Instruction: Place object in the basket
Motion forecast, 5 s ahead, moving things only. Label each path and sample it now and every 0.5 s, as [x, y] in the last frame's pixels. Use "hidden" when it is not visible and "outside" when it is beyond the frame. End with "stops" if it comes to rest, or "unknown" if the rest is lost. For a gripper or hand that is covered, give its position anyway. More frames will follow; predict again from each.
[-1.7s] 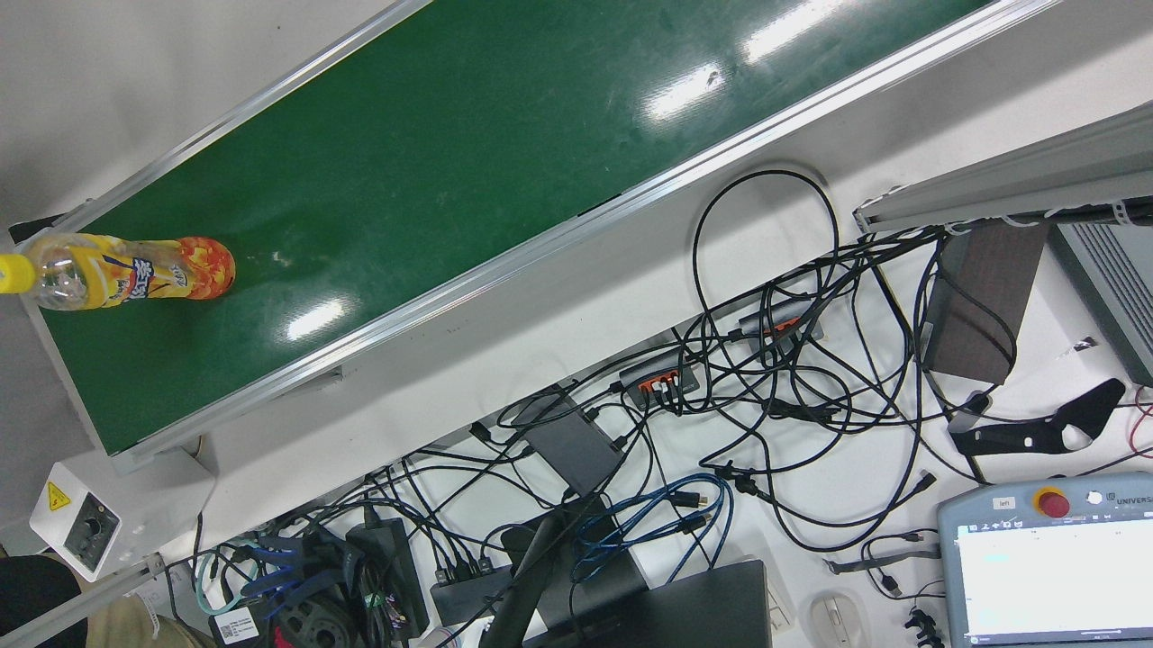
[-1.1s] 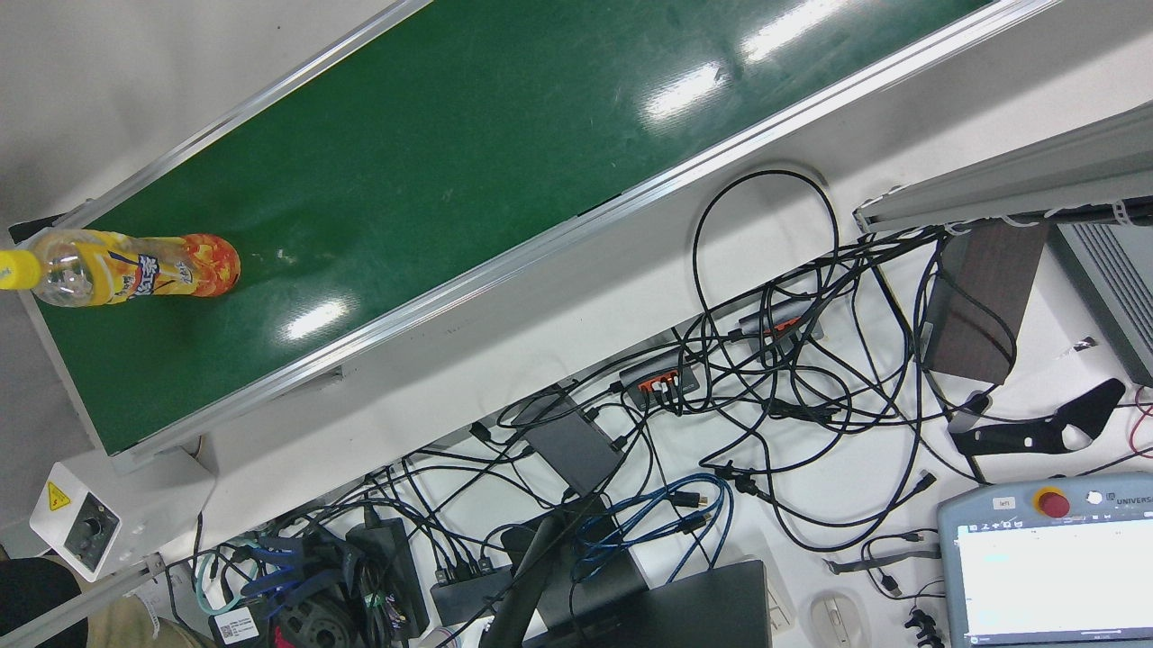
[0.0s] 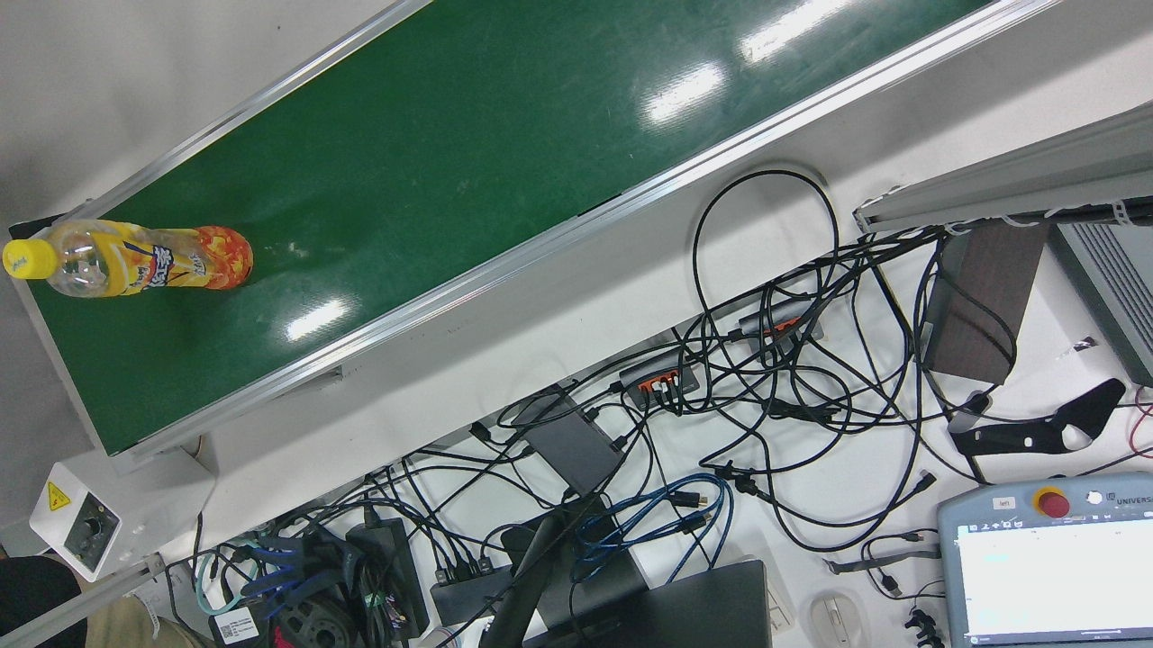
iced tea bottle with yellow cap: [137, 259] [143, 255] [149, 251] [154, 248] [157, 246] [165, 242] [173, 237] [181, 232] [188, 228] [194, 223] [201, 219]

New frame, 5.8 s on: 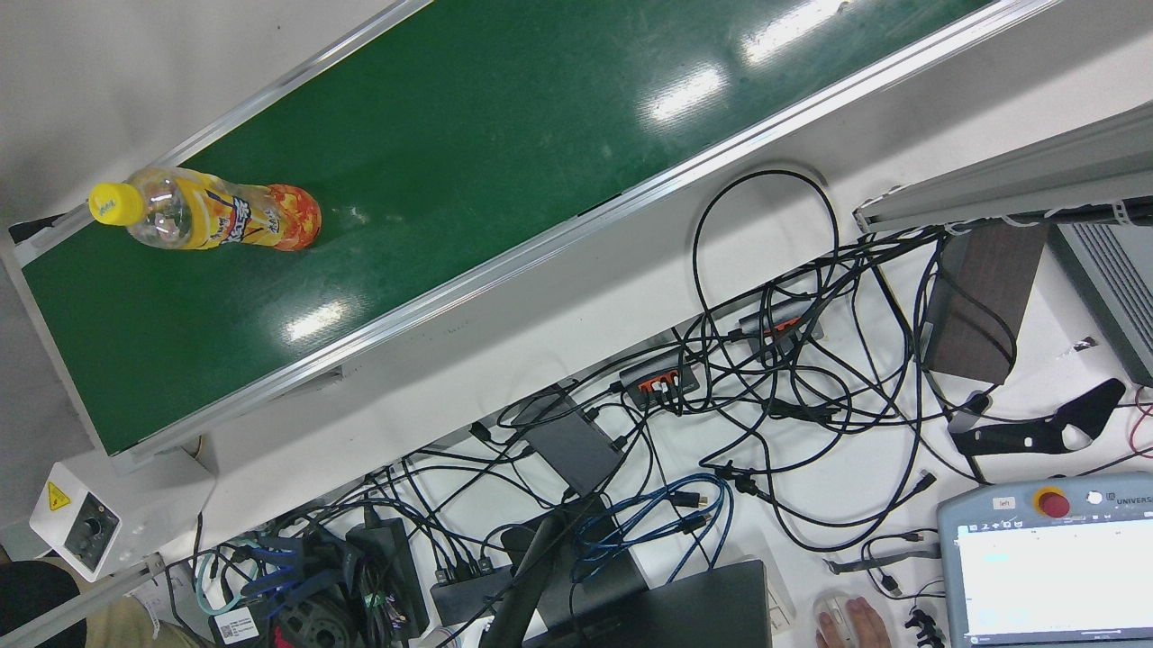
iced tea bottle with yellow cap: [213, 212] [218, 208] [223, 204] [229, 200] [236, 196] [243, 192] [249, 187] [257, 183] [264, 177] [274, 172] [282, 167]

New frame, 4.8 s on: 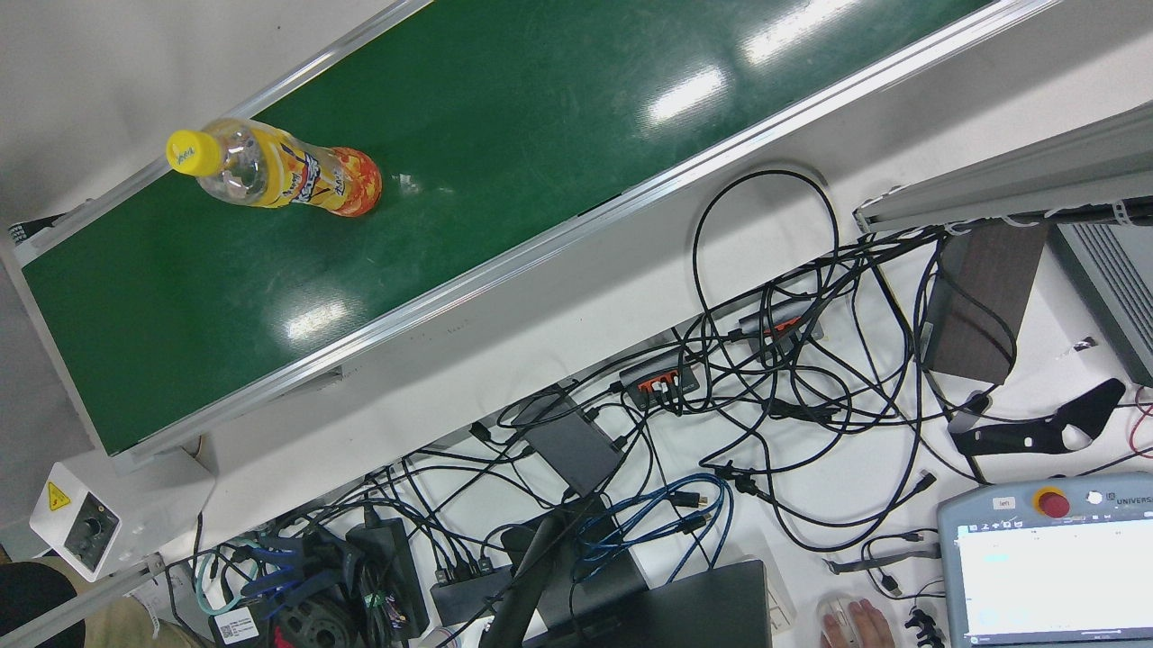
iced tea bottle with yellow cap: [279, 169] [286, 164] [292, 159] [300, 155] [308, 150] [314, 146] [320, 142] [327, 138] [334, 133] [342, 128] [350, 123]

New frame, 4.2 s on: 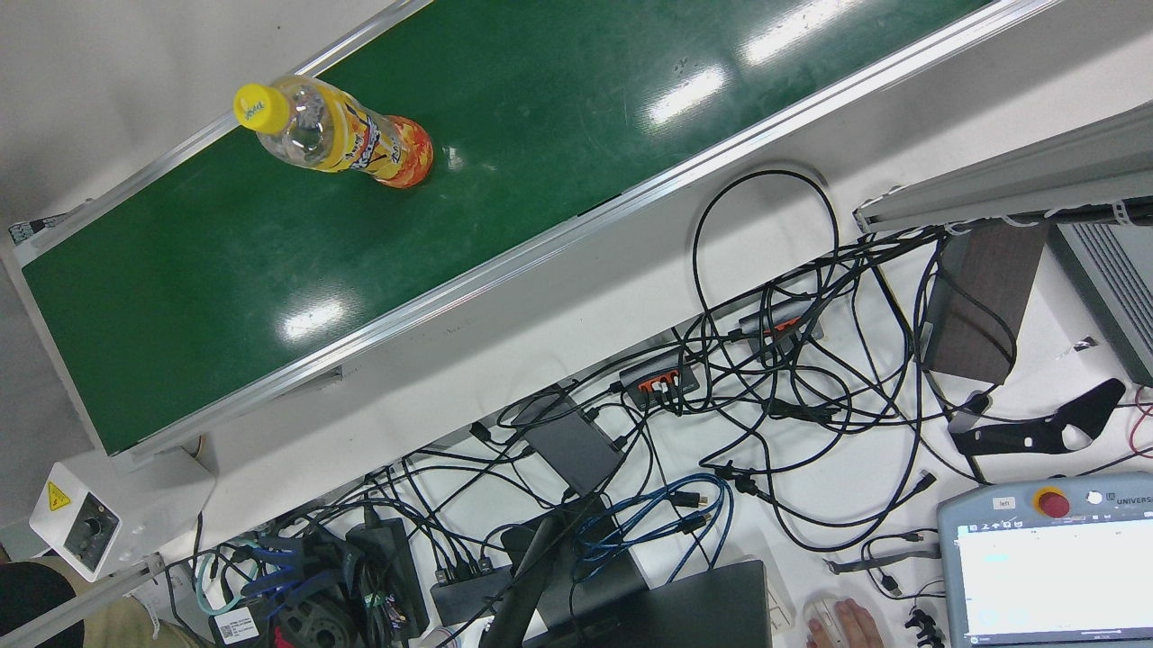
iced tea bottle with yellow cap: [337, 131] [345, 126] [353, 121] [361, 117] [368, 112] [376, 107] [384, 102] [389, 100] [399, 93] [409, 87] [417, 81]

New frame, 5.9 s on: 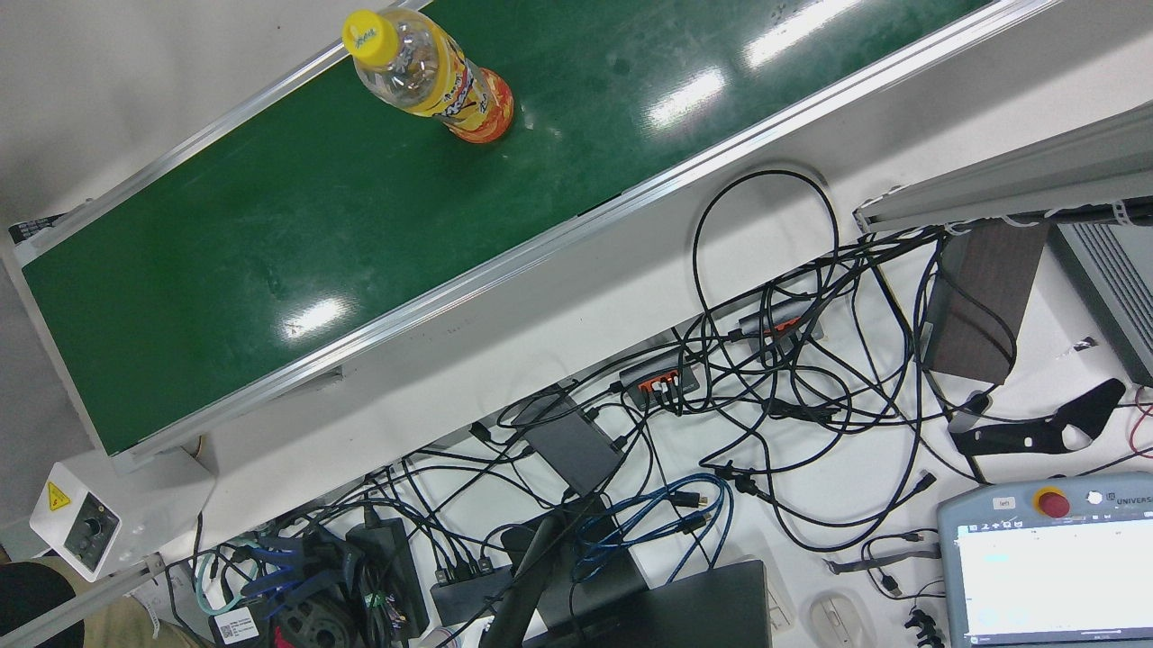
iced tea bottle with yellow cap: [431, 72] [440, 66] [450, 60] [460, 54] [471, 48] [480, 42] [488, 38] [496, 33] [507, 27] [516, 22] [524, 17]

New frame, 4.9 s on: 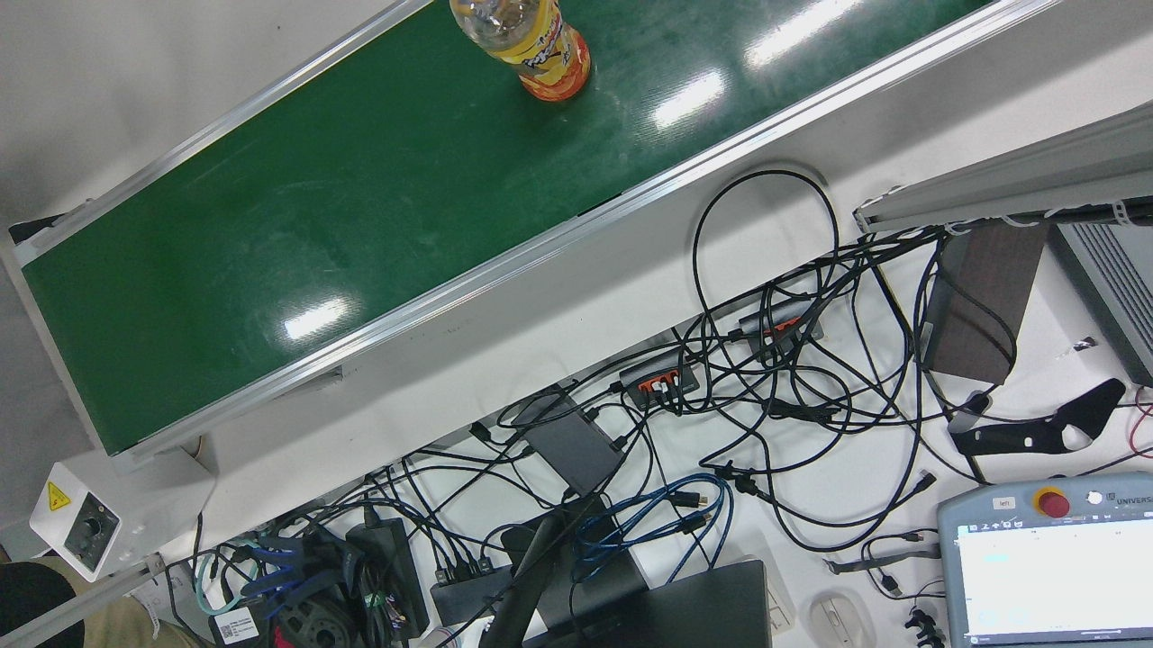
iced tea bottle with yellow cap: [522, 18] [531, 13] [539, 8] [546, 4] [552, 1] [558, 0] [569, 0] [581, 0] [585, 0] [597, 0] [610, 0]

